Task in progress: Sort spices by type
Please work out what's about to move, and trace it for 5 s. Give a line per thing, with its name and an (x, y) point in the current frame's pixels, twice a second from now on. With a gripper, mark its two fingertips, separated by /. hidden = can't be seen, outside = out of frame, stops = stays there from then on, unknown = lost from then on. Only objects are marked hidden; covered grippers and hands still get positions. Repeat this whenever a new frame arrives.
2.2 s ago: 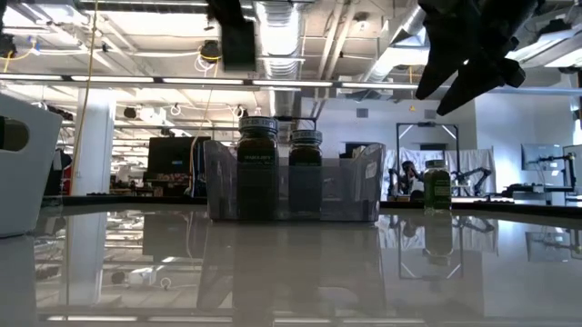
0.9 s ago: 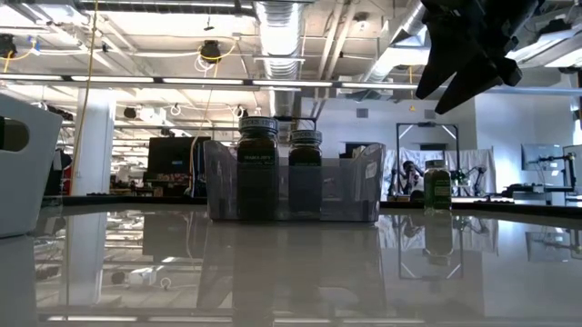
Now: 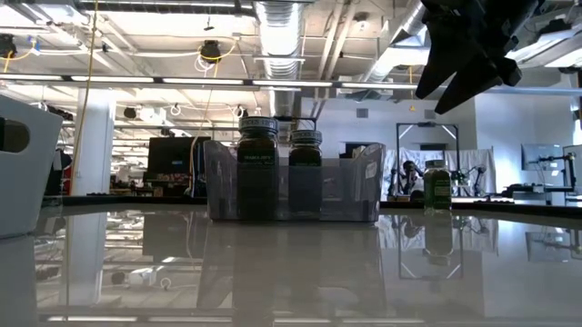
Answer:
robot's left gripper: outside outside outside outside outside outside outside (169, 35)/(153, 28) (200, 81)/(193, 74) (196, 108)/(200, 104) (204, 121)/(210, 115)
robot's right gripper: (419, 108)/(440, 124) (419, 108)/(440, 124) (419, 108)/(440, 124) (419, 108)/(440, 124) (419, 107)/(440, 123) (419, 107)/(440, 123) (419, 107)/(440, 123) (412, 99)/(433, 119) (390, 114)/(420, 130) (380, 124)/(421, 140) (377, 119)/(403, 125)

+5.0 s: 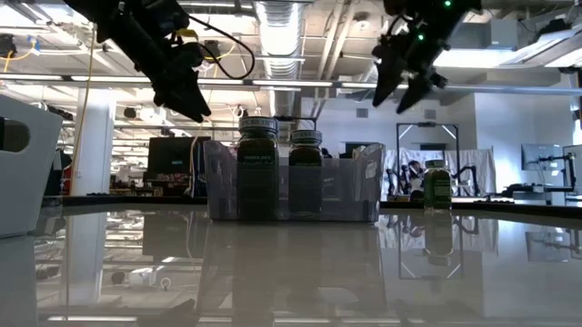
green-labeled spice jar with silver lid: (437, 185) (437, 185) (438, 185) (439, 185) (436, 185) (433, 185) (430, 181) (429, 157) (424, 101) (426, 64) (381, 54)
robot's left gripper: (204, 121)/(210, 115) (206, 121)/(214, 115) (205, 123)/(214, 115) (205, 122)/(214, 115) (205, 122)/(214, 115) (205, 122)/(214, 115) (205, 122)/(214, 115) (205, 122)/(213, 115) (213, 117)/(216, 112) (222, 100)/(221, 87) (218, 91)/(211, 76)
robot's right gripper: (377, 119)/(403, 125) (423, 135)/(425, 135) (435, 166)/(425, 167) (452, 184)/(440, 186) (452, 189)/(445, 188) (447, 190)/(444, 190) (440, 189)/(434, 189) (437, 168)/(435, 168) (439, 97)/(442, 102) (439, 66)/(435, 76) (420, 30)/(418, 48)

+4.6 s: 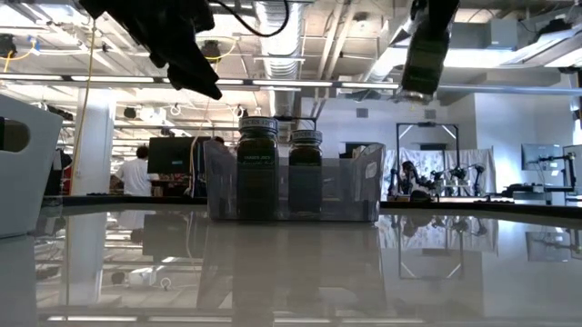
green-labeled spice jar with silver lid: (426, 58) (370, 54) (340, 88) (319, 134) (309, 157) (311, 169) stops
robot's left gripper: (222, 96)/(219, 82) (218, 91)/(210, 75) (218, 90)/(209, 75) (214, 94)/(205, 80) (212, 96)/(202, 81) (212, 95)/(202, 81) (212, 96)/(203, 82) (212, 96)/(203, 82) (212, 96)/(203, 83) (212, 96)/(203, 82) (186, 82)/(171, 62)
robot's right gripper: (442, 57)/(438, 69) (402, 31)/(400, 49) (353, 88)/(352, 98) (341, 142)/(338, 145) (323, 158)/(323, 160) (325, 169)/(324, 170) (325, 169)/(324, 171) (321, 170)/(321, 171) (321, 170)/(320, 172) (320, 117)/(321, 127) (347, 65)/(352, 73)

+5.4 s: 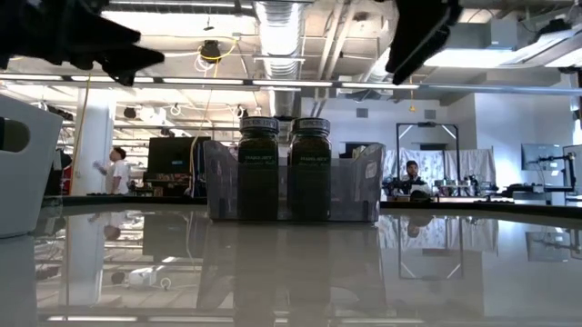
robot's left gripper: (162, 57)/(141, 39) (147, 67)/(123, 51) (151, 93)/(134, 79) (151, 96)/(133, 83) stops
robot's right gripper: (388, 83)/(396, 95) (407, 82)/(417, 99) (411, 86)/(418, 102) (410, 117)/(412, 129) (417, 112)/(409, 134) (457, 117)/(441, 141) (493, 100)/(464, 129) (485, 96)/(459, 123) (485, 131)/(459, 149) (487, 148)/(461, 163) (487, 148)/(461, 163)

